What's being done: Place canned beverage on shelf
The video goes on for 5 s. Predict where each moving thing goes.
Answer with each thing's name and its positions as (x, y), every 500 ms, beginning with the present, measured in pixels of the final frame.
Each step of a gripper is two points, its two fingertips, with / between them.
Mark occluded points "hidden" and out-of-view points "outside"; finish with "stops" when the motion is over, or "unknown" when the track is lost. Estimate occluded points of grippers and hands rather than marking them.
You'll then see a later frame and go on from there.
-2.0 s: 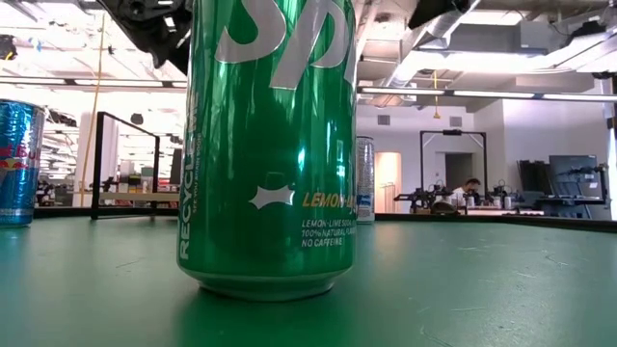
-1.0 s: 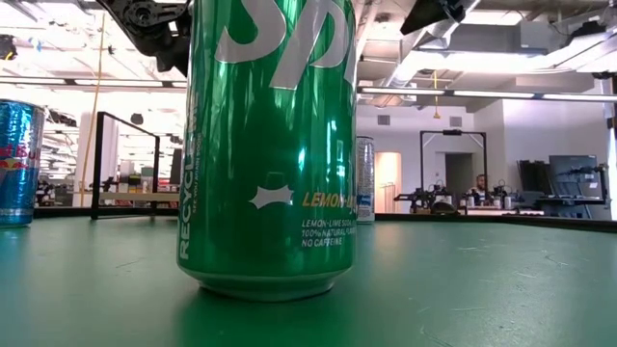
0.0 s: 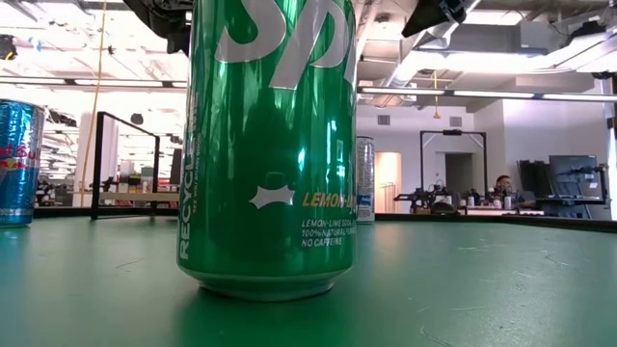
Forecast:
robot's left gripper: (259, 135)/(259, 135) (250, 137)/(250, 137) (243, 138)/(243, 138) (241, 138)/(241, 138) (233, 110)/(233, 110) (213, 139)/(213, 139) (204, 158)/(204, 158) (206, 158)/(206, 158) (205, 158)/(205, 158) (203, 157)/(203, 157) (215, 152)/(215, 152)
robot's right gripper: (403, 35)/(403, 35) (403, 35)/(403, 35) (403, 35)/(403, 35) (402, 34)/(402, 34) (402, 34)/(402, 34) (401, 35)/(401, 36) (400, 35)/(401, 35) (400, 35)/(401, 35) (397, 41)/(397, 41) (391, 49)/(392, 49) (392, 49)/(393, 49)

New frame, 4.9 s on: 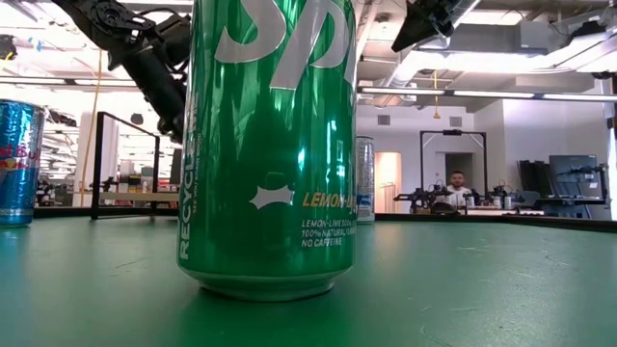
green Sprite can: (269, 141) (269, 141) (269, 141) (269, 141) (269, 141) (269, 141) (269, 141) (269, 141) (269, 141) (268, 141) (213, 69)
robot's left gripper: (211, 156)/(211, 156) (214, 148)/(214, 148) (215, 147)/(215, 147) (220, 151)/(220, 151) (218, 75)/(218, 75) outside outside outside (340, 36)/outside (329, 56)/(274, 1) outside
robot's right gripper: (393, 49)/(393, 50) (392, 49)/(393, 49) (393, 50)/(393, 50) (392, 46)/(392, 46) (397, 47)/(397, 48) (405, 60)/(405, 60) (406, 57)/(406, 57) (414, 53)/(414, 53) stops

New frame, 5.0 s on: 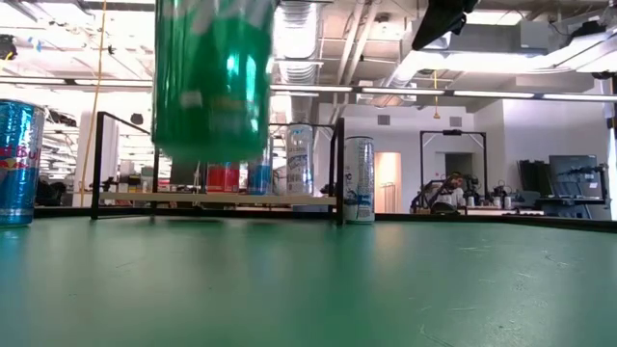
green Sprite can: (213, 69) (193, 109) (187, 132) (181, 156) (177, 170) (177, 170) (180, 162) (191, 127) (191, 99) (181, 143) (184, 151)
robot's left gripper: outside (218, 78)/(188, 69) (207, 120)/(173, 114) (212, 145)/(168, 132) (210, 109)/(205, 69) (202, 135)/(212, 101) (191, 159)/(200, 133) (203, 126)/(201, 107) (205, 91)/(195, 80) (192, 133)/(191, 124) (192, 143)/(194, 133)
robot's right gripper: (413, 49)/(413, 49) (401, 43)/(401, 43) (400, 42)/(400, 42) (401, 42)/(401, 43) (401, 42)/(401, 43) (401, 41)/(401, 42) (402, 38)/(402, 38) (402, 38)/(402, 38) (397, 42)/(397, 42) stops

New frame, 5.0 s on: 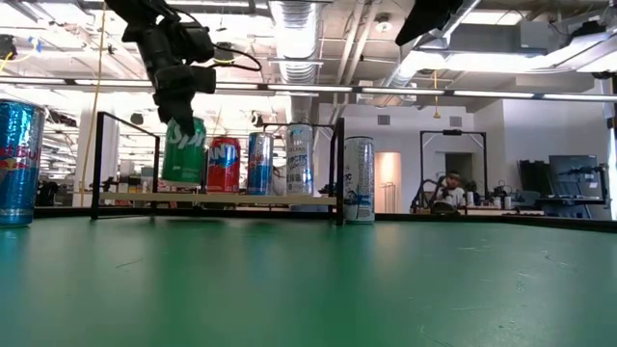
green Sprite can: (184, 151) (187, 157) (187, 158) (187, 158) (187, 158) (182, 159) (176, 160) (174, 162) (174, 163) (176, 164) (179, 165)
robot's left gripper: (192, 143)/(194, 133) (194, 152)/(197, 141) (205, 132)/(209, 121) (222, 112)/(223, 103) (213, 118)/(213, 118) (198, 133)/(198, 133) (182, 137)/(182, 137) (175, 138)/(175, 138) (170, 140)/(170, 140) (173, 158)/(173, 158) (176, 157)/(176, 157)

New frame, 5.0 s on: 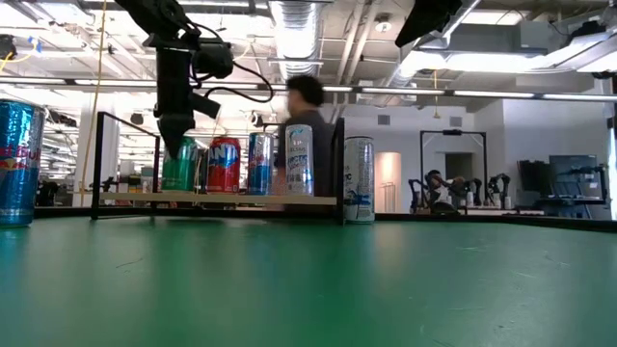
robot's left gripper: (176, 157)/(176, 157) (186, 137)/(186, 137) (126, 31)/(126, 31) (25, 56)/(14, 47) (52, 79)/(17, 53) (51, 89)/(8, 62) (120, 58)/(79, 29) (210, 26)/(196, 14) (203, 22)/(185, 6) (203, 29)/(185, 14) (203, 29)/(185, 14)
robot's right gripper: (396, 45)/(396, 45) (396, 44)/(396, 45) (396, 44)/(396, 45) (395, 43)/(395, 43) (394, 48)/(394, 48) (387, 57)/(387, 57) (367, 66)/(367, 67) (350, 95)/(351, 103) (357, 107)/(359, 117) (351, 138)/(355, 145) (346, 125)/(352, 132)

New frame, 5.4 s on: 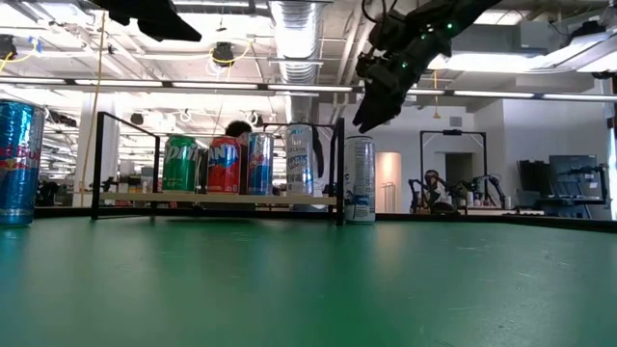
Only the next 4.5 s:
slim white Celsius can: (360, 180) (360, 180) (361, 180) (376, 154) (361, 80) (322, 100) (283, 120) (252, 137) (252, 145) (251, 153)
robot's right gripper: (352, 123)/(358, 130) (352, 139)/(360, 142) (354, 145)/(362, 148) (373, 120)/(379, 123) (369, 19)/(370, 27) outside/(297, 8) (285, 59)/(265, 73) (273, 69)/(249, 84) (269, 72)/(246, 83) (268, 68)/(242, 82)

